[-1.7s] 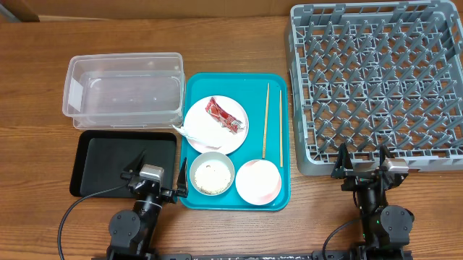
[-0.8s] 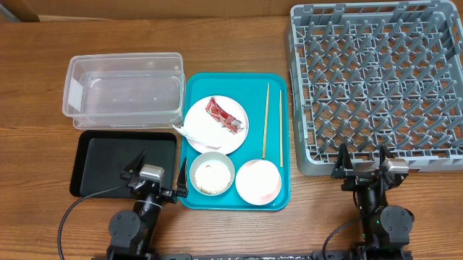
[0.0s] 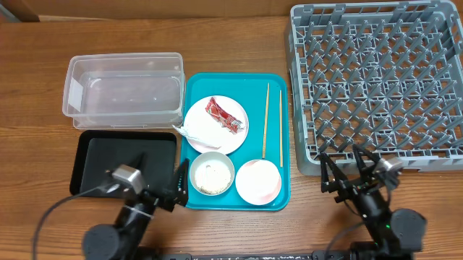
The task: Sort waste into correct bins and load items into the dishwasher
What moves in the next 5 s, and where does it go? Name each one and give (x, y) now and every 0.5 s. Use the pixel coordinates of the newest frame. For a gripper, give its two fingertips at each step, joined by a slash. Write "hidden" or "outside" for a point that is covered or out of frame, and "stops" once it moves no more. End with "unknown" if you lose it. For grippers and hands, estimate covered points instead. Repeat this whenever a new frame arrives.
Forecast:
white cup: (262, 178) (262, 178) (262, 178) (257, 174) (253, 137) (261, 123) (264, 124) (266, 126) (267, 128) (265, 128) (296, 118)
robot's left gripper: (149, 147)/(186, 159) (159, 128)/(196, 128) (218, 152)/(247, 152) (248, 173)/(248, 173) (236, 135)/(236, 135) (254, 129)/(255, 129) (253, 127)/(253, 127) (260, 133)/(260, 133) (261, 134)/(261, 134) (261, 134)/(261, 134) (243, 148)/(258, 141)
robot's right gripper: (323, 154)/(353, 144) (327, 131)/(361, 134) (314, 122)/(341, 128) (317, 128)/(345, 134) (313, 129)/(340, 132) (265, 145)/(282, 128) (262, 138)/(279, 124) (257, 145)/(275, 126) (259, 149)/(272, 128) (269, 145)/(277, 130) (293, 125)/(307, 118)

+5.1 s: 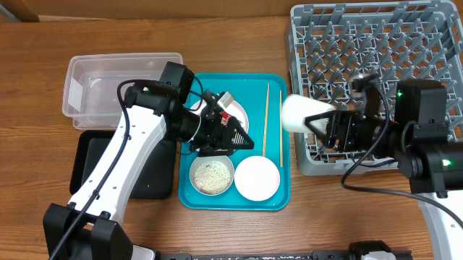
white cup: (307, 114) (324, 136) (320, 145) stops
grey bowl: (212, 173) (212, 173) (212, 173) (212, 175) (212, 176) (213, 178) hidden hidden (172, 162) (156, 156) (150, 151)
white rice: (212, 177) (212, 177) (212, 177) hidden hidden hidden hidden hidden (171, 165) (149, 164) (140, 169)
robot's left gripper: (234, 152)/(253, 145) (223, 151)/(244, 147) (212, 152)/(234, 150) (219, 180)/(235, 183) (214, 188)/(226, 189) (216, 186)/(225, 187) (218, 189)/(236, 193) (225, 192)/(225, 192) (216, 171)/(216, 171) (162, 142)/(162, 142) (152, 138)/(152, 138)
robot's right gripper: (308, 122)/(326, 121) (336, 136)/(358, 146) (321, 132)/(353, 144) (327, 119)/(362, 131) stops

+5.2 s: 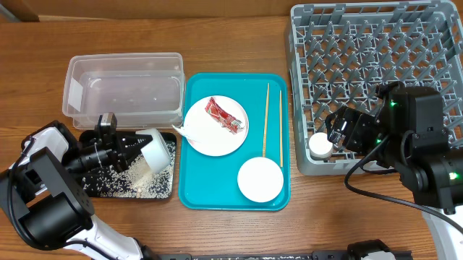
grey bowl: (154, 150) (155, 147) (161, 148) (177, 158) (197, 172) (212, 183) stops
crumpled white napkin: (202, 133) (202, 133) (202, 133) hidden hidden hidden hidden hidden (196, 122) (155, 93) (130, 97)
robot's left gripper: (152, 137)/(152, 137) (151, 134)/(151, 134) (153, 136)/(153, 136) (190, 152)/(190, 152) (225, 178)/(225, 178) (204, 161)/(234, 160) (185, 138)/(217, 136) (197, 137)/(212, 137) (193, 126)/(193, 126) (140, 90)/(158, 85) (203, 115)/(225, 114)

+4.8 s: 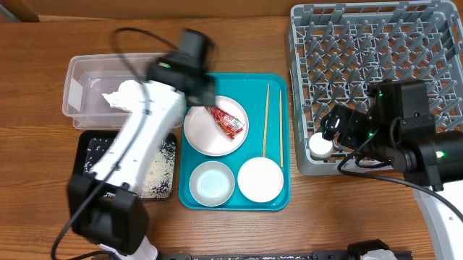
red wrapper: (224, 119) (212, 111) (183, 96) (161, 89) stops
robot's left gripper: (191, 97)/(215, 97) (218, 130)/(219, 130) (163, 85)/(164, 85) (139, 98)/(161, 92) (131, 113)/(177, 107) (128, 117)/(176, 111) (115, 104)/(164, 97) (112, 150)/(149, 140) (128, 156)/(161, 149) stops
robot's right gripper: (323, 122)/(359, 136) (323, 124)/(359, 137) (323, 125)/(359, 139) (323, 123)/(359, 136) (322, 123)/(360, 135) (321, 120)/(359, 132) (321, 120)/(359, 131) (321, 120)/(358, 131) (321, 120)/(358, 131) (321, 120)/(358, 132) (313, 109)/(349, 119)

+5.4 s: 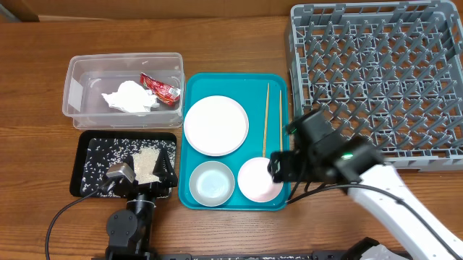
grey bowl: (212, 183) (212, 183) (212, 183) (212, 183) (212, 183) (212, 183) (212, 183) (212, 183) (212, 183) (212, 183) (224, 167)
pink bowl: (260, 180) (263, 176) (286, 150) (366, 79) (371, 79) (350, 81) (369, 81) (382, 84) (359, 89) (352, 97) (352, 97)
robot's right gripper: (270, 171)/(298, 170) (277, 180)/(287, 179) (299, 144)/(299, 144) (409, 94)/(409, 94) (388, 92)/(388, 92) (357, 94)/(357, 94) (383, 89)/(383, 89) (391, 95)/(391, 95) (346, 101)/(365, 100) (230, 146)/(251, 140) (236, 182)/(236, 182)

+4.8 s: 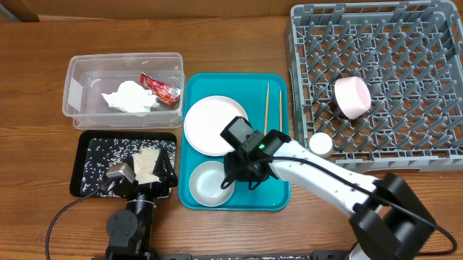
grey bowl: (212, 183) (241, 143) (424, 61) (449, 77) (426, 82) (396, 93) (391, 95) stops
pale pink plate: (216, 126) (216, 126) (216, 126) (216, 126) (216, 126) (216, 126) (216, 126) (219, 125) (230, 120) (354, 20) (375, 10)
robot's right gripper: (228, 175)/(245, 175) (261, 154)/(261, 154) (440, 90)/(440, 90) (451, 93)/(451, 93) (429, 94)/(430, 94) (368, 92)/(393, 91) (246, 122)/(268, 120) (244, 135)/(251, 136) (262, 118)/(262, 118) (391, 40)/(391, 40) (399, 28)/(400, 28)

